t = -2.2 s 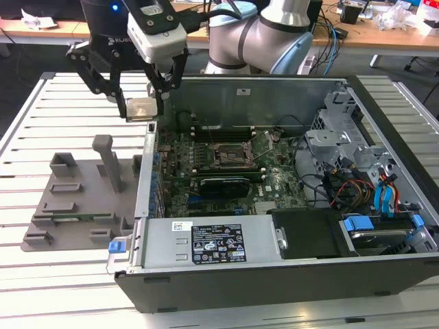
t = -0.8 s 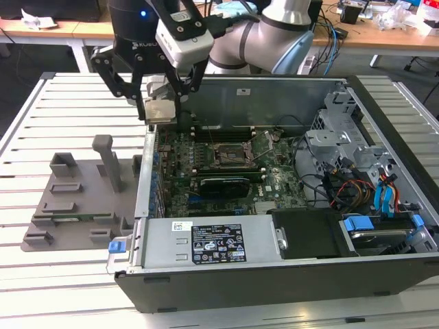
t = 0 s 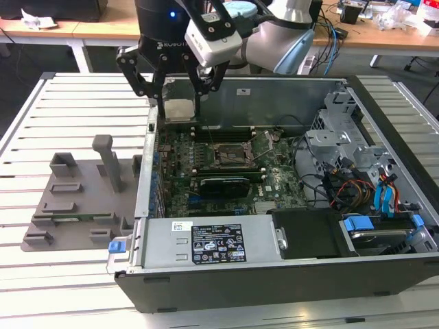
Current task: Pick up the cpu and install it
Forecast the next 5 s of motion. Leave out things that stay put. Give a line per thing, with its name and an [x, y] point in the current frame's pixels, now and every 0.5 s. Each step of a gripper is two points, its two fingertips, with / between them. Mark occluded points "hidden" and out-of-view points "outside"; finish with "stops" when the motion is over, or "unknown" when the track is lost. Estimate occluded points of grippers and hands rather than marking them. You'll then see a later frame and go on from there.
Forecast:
square silver CPU: [180, 110] [187, 110] [194, 111] [200, 112] [204, 113] [210, 114] [219, 116] [227, 115] [230, 116] [236, 118] [240, 121]
gripper: [196, 114]/[167, 117] [203, 114]/[174, 117] [211, 115]/[182, 117] [215, 115]/[186, 118] [218, 116]/[190, 119] [224, 118]/[196, 121] [235, 118]/[209, 120] [240, 119]/[214, 121] [243, 119]/[217, 122] [247, 121]/[222, 123] [252, 124]/[227, 126]

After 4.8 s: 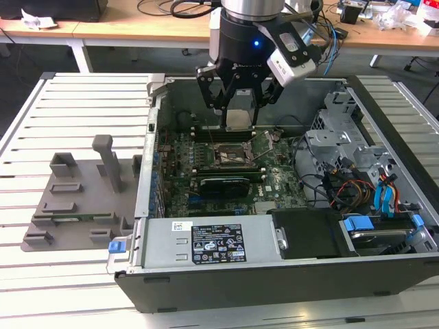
square silver CPU: [239, 120] [241, 122] [243, 124] [245, 126] [248, 127] [248, 129] [249, 130] [251, 128] stops
gripper: [251, 123]/[225, 125] [254, 125]/[229, 127] [257, 128]/[232, 130] [258, 129]/[233, 131] [258, 130]/[234, 133] [259, 132]/[234, 134] [260, 133]/[236, 135] [262, 129]/[239, 131] stops

